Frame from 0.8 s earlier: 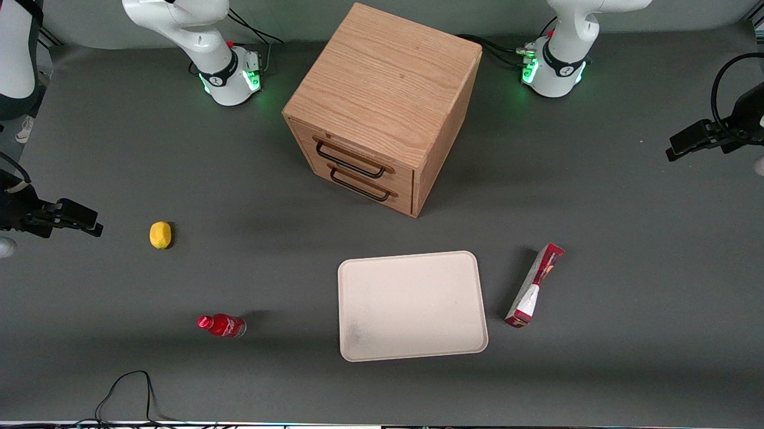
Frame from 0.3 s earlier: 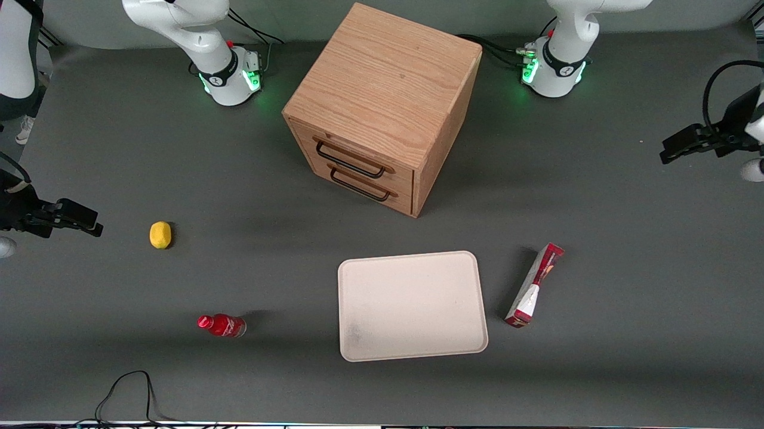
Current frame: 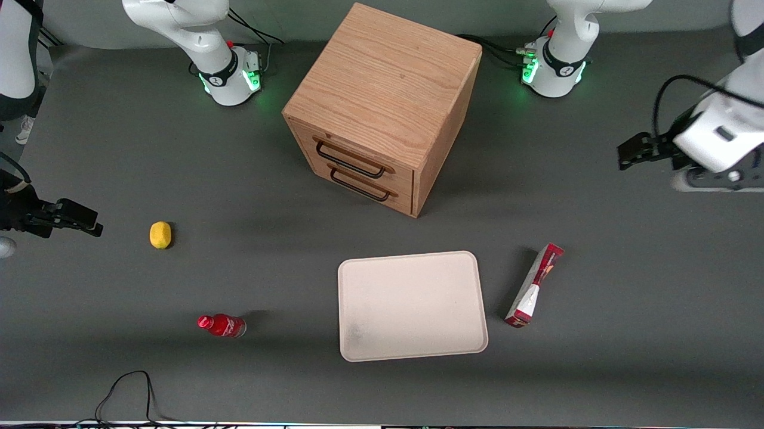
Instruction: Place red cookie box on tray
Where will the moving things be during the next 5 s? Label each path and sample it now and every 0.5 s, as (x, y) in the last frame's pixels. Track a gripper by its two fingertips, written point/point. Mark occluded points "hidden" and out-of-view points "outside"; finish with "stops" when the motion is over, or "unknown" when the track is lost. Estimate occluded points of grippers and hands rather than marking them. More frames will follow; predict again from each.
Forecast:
red cookie box: (534, 286) (534, 286) (534, 286) (534, 286) (538, 287) (541, 280) (536, 265) (475, 287) (469, 293) stops
gripper: (622, 166)/(672, 166) (571, 217)/(613, 233) (533, 253)/(568, 271) (523, 270)/(554, 285) (539, 282)/(544, 285) (556, 279)/(558, 280) (533, 259)/(535, 259) (470, 281)/(472, 281) (462, 290)/(465, 289) (454, 298)/(484, 295) (574, 262)/(618, 254)

